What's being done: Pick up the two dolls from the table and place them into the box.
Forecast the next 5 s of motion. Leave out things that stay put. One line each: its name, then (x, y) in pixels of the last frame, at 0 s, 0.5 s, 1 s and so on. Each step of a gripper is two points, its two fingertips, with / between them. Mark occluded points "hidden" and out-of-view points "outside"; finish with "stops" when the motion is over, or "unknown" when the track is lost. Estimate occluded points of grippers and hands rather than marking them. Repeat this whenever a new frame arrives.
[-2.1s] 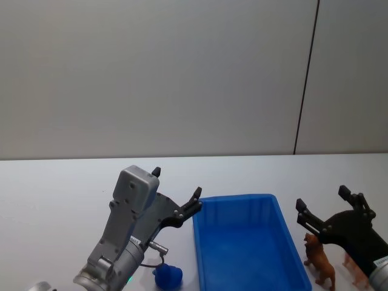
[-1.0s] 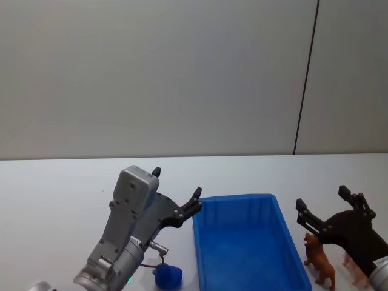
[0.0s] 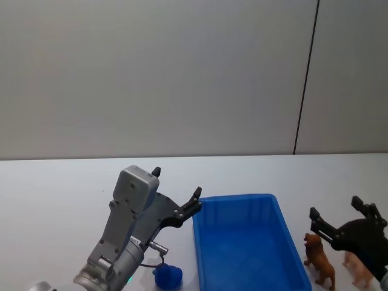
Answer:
pink toy pig: (358, 261) (358, 261) (358, 261) (358, 261) (357, 259) (355, 247) (335, 218) (289, 219) (241, 263) (227, 276) (227, 276)
robot's right gripper: (313, 212)/(352, 201) (331, 229)/(371, 221) (341, 246)/(381, 239) (345, 260)/(383, 253) (348, 267)/(368, 263) (349, 253)/(364, 250) (329, 223)/(344, 218) (282, 218)/(295, 212) (241, 229)/(264, 215) (252, 226)/(286, 210) (287, 228)/(324, 214)

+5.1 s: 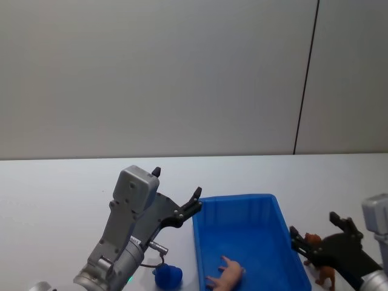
brown toy lion: (319, 260) (319, 260) (319, 260) (318, 260) (316, 238) (301, 225) (269, 233) (238, 241) (225, 244) stops
robot's left gripper: (158, 171)/(196, 190) (158, 171)/(196, 190) (158, 171)/(196, 190) (158, 171)/(196, 190) (157, 171)/(196, 190) (157, 171)/(196, 190) (158, 171)/(196, 190) (158, 171)/(196, 190) (158, 171)/(196, 190) (155, 174)/(193, 193) (144, 196)/(182, 213)
robot's right gripper: (292, 231)/(330, 216) (309, 247)/(347, 235) (309, 262)/(342, 251) (310, 266)/(327, 260) (314, 249)/(326, 245) (297, 219)/(309, 214) (260, 215)/(276, 207) (255, 218)/(288, 204) (285, 217)/(323, 205) (300, 218)/(339, 207) (305, 218)/(345, 208)

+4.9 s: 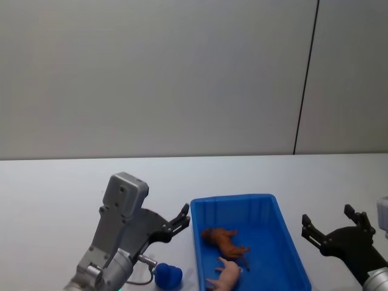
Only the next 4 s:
blue rubber duck: (167, 276) (167, 276) (167, 276) (167, 276) (166, 276) (166, 261) (177, 232) (202, 237) (221, 281)
robot's left gripper: (145, 191)/(184, 207) (141, 218)/(178, 233) (142, 241)/(178, 255) (147, 256)/(179, 269) (156, 264)/(172, 271) (158, 251)/(167, 255) (168, 218)/(175, 221) (202, 194)/(212, 200) (229, 181)/(254, 199)

